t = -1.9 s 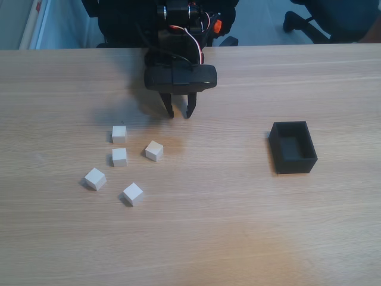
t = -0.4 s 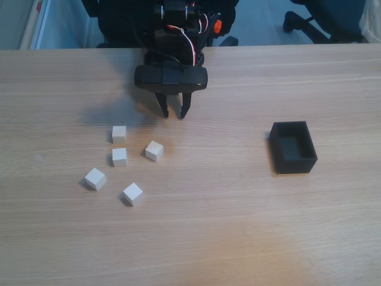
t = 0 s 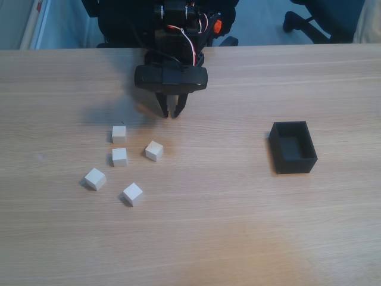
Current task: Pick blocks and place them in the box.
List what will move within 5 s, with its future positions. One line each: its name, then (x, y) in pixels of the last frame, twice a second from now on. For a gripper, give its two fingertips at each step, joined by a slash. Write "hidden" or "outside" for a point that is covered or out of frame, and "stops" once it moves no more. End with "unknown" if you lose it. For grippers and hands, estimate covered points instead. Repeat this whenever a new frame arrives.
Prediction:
white cube: (154, 151) (154, 151) (154, 151) (154, 151) (154, 151) (152, 153) (152, 153) (150, 153) (157, 147) (216, 136) (276, 124)
gripper: (170, 116)/(171, 116) (175, 116)/(175, 116) (177, 123)/(177, 123) (173, 125)/(185, 127) (159, 142)/(174, 148) (149, 152)/(163, 159) (141, 161)/(156, 167) (144, 156)/(155, 160) (154, 149)/(160, 151) (223, 130)/(230, 131) (284, 124)/(292, 123)

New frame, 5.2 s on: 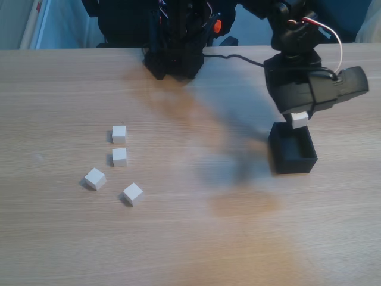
white cube: (299, 119) (295, 158) stops
white cube: (133, 194) (133, 194) (133, 194) (133, 194) (133, 194) (133, 194) (134, 193) (157, 179) (237, 141) (271, 141) (291, 143)
gripper: (295, 124)/(303, 122) (285, 131)/(297, 129) (178, 136)/(190, 138) (132, 163)/(146, 172) (130, 182)/(144, 192) (128, 194)/(142, 203) (131, 194)/(139, 199) (144, 183)/(150, 186) (248, 134)/(256, 132) (290, 114)/(297, 111) (294, 124)/(304, 120)

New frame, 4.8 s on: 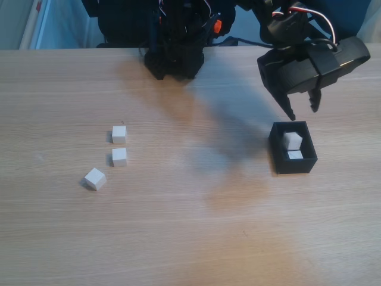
white cube: (120, 157) (120, 157) (120, 157) (120, 157) (120, 157) (120, 157) (118, 157) (114, 155) (171, 133) (260, 122) (287, 128)
gripper: (299, 121)/(313, 115) (229, 139)/(233, 139) (139, 135)/(149, 137) (120, 144)/(140, 149) (111, 150)/(136, 156) (107, 159)/(131, 165) (105, 158)/(123, 163) (110, 154)/(117, 156) (164, 140)/(172, 140) (253, 125)/(260, 123) (282, 129)/(290, 127)

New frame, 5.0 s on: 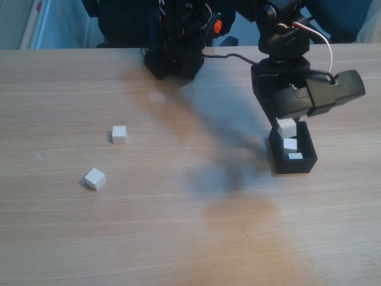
white cube: (287, 128) (297, 132) (291, 138) (288, 141) stops
white cube: (119, 135) (119, 135) (119, 135) (119, 135) (119, 135) hidden hidden hidden hidden hidden (250, 110)
gripper: (282, 129)/(290, 127) (300, 115)/(315, 110) (238, 125)/(240, 125) (149, 127)/(157, 129) (120, 133)/(142, 137) (104, 139)/(127, 143) (107, 137)/(127, 141) (110, 139)/(116, 141) (130, 135)/(136, 136) (189, 115)/(196, 115) (245, 116)/(252, 114)

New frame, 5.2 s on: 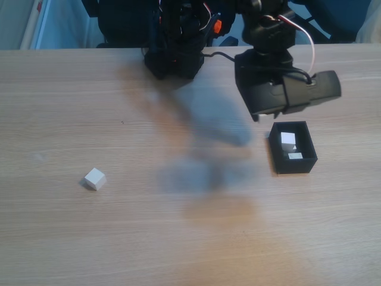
white cube: (288, 141) (288, 141) (288, 141) (292, 152) stops
white cube: (266, 115) (301, 105) (300, 127) (295, 138) stops
white cube: (95, 179) (95, 179) (95, 179) (95, 179) (95, 179) (95, 179) (95, 179) (93, 179) (91, 178) (102, 172) (132, 157)
gripper: (260, 121)/(268, 120) (295, 112)/(302, 110) (301, 113)/(314, 110) (280, 118)/(282, 118) (201, 132)/(201, 132) (134, 150)/(134, 150) (105, 162)/(111, 165) (96, 172)/(113, 180) (90, 179)/(106, 187) (85, 182)/(91, 185) (116, 166)/(123, 169)

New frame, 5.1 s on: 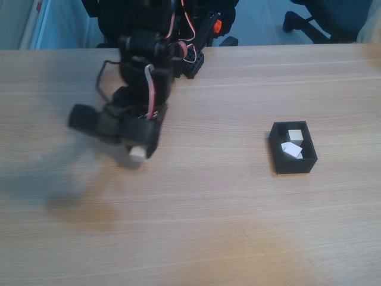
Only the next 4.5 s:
white cube: (138, 154) (203, 122) (251, 110) (285, 114) (299, 123) (298, 132) stops
gripper: (131, 159)/(138, 161) (202, 124)/(209, 124) (248, 113)/(255, 112) (286, 116)/(294, 115) (297, 124)/(311, 121) (269, 128)/(269, 128) (212, 129)/(212, 129) (182, 133)/(182, 133) (178, 119)/(178, 119) (177, 117)/(179, 117)

